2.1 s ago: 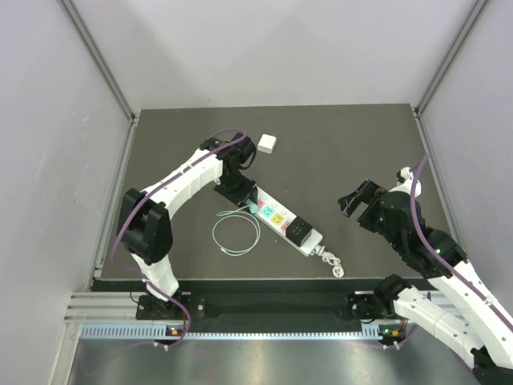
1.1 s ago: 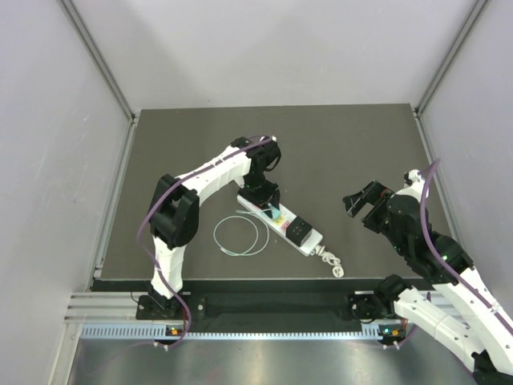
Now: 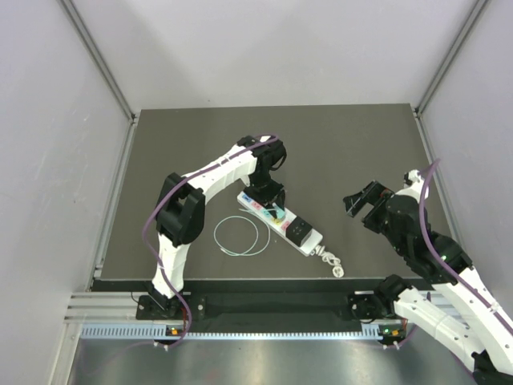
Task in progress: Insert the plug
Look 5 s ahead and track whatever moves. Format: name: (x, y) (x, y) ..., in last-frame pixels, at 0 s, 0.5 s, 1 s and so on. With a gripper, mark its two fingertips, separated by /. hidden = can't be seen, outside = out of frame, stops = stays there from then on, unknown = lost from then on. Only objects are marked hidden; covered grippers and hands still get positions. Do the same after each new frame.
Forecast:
robot's left gripper: (276, 217)/(281, 212) (277, 219)/(282, 214) (278, 220)/(284, 215) (276, 217)/(281, 212) (276, 217)/(282, 213) (276, 217)/(282, 212) (275, 217)/(282, 211) (275, 216)/(285, 208) (270, 214)/(285, 202) (267, 213)/(284, 199) (265, 210)/(285, 196)
robot's right gripper: (346, 199)/(371, 212) (347, 199)/(371, 212) (348, 200)/(372, 213) (345, 203)/(369, 215) (345, 203)/(369, 216) (347, 203)/(371, 216) (351, 207)/(375, 220) (356, 209)/(378, 222) (358, 209)/(380, 223) (358, 208)/(381, 222) (362, 208)/(384, 221)

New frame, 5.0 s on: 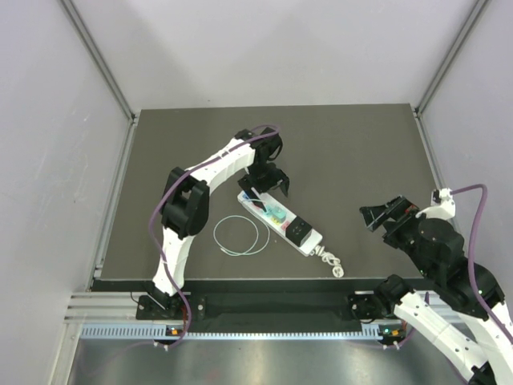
white power adapter: hidden (267, 144) (267, 144) (267, 144) (267, 144) hidden hidden (297, 170) (304, 187) (305, 186) (313, 187)
robot's left gripper: (265, 210)/(284, 196) (263, 201)/(282, 190) (245, 157)/(266, 152) (246, 139)/(268, 145) (252, 143)/(271, 151) (257, 143)/(269, 148) (258, 137)/(273, 144) (287, 177)/(298, 190) (293, 183)/(303, 197) (294, 183)/(304, 198) (306, 185)/(315, 198)
robot's right gripper: (362, 208)/(384, 221) (362, 208)/(385, 220) (356, 207)/(380, 216) (349, 199)/(374, 203) (344, 195)/(370, 198) (340, 197)/(366, 201) (337, 182)/(364, 186) (308, 165)/(328, 166) (294, 176)/(312, 179) (302, 181)/(307, 183) (315, 180)/(317, 179)

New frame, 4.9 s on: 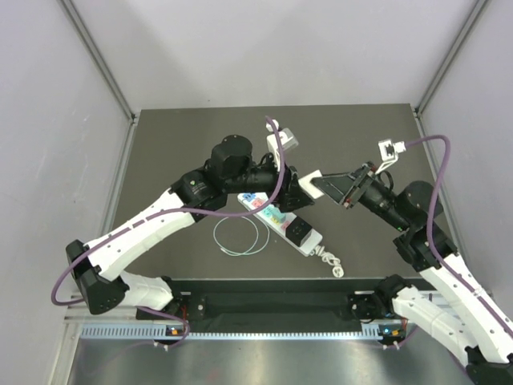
white power adapter: (312, 185) (318, 194) (325, 193) (325, 190) (326, 189) (279, 146) (253, 177) (255, 186) (258, 191) stops
robot's left gripper: (304, 185)/(315, 199) (316, 183)/(321, 191) (320, 188)/(322, 194) (325, 187)/(326, 192) (325, 187)/(327, 189) (271, 141)/(279, 146) (249, 177)/(257, 182) (253, 186)/(260, 191) (255, 190)/(262, 196) (254, 194)/(260, 199) (254, 194)/(261, 200)
robot's right gripper: (314, 178)/(317, 177) (321, 185)/(322, 181) (330, 183)/(331, 179) (329, 180)/(330, 177) (329, 181)/(332, 174) (351, 185)/(363, 176) (341, 199)/(360, 192) (334, 203)/(352, 195) stops

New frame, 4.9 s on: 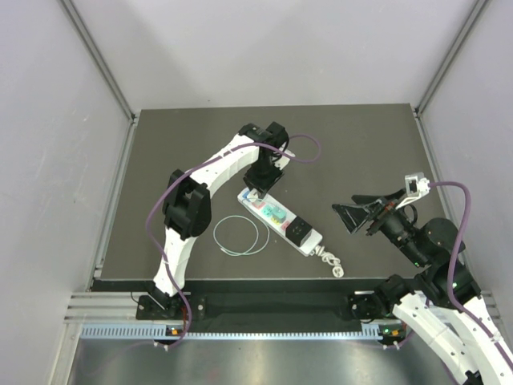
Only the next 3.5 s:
robot's left gripper: (254, 194)/(261, 200) (255, 194)/(262, 200) (256, 192)/(263, 198) (257, 192)/(264, 198) (258, 194)/(265, 199) (258, 193)/(265, 198) (262, 165)/(283, 178) (248, 160)/(272, 172)
robot's right gripper: (334, 202)/(353, 195) (334, 202)/(353, 195) (334, 202)/(354, 195) (334, 202)/(354, 195) (335, 202)/(355, 196) (338, 203)/(357, 196) (344, 204)/(365, 199) (360, 181)/(387, 187)

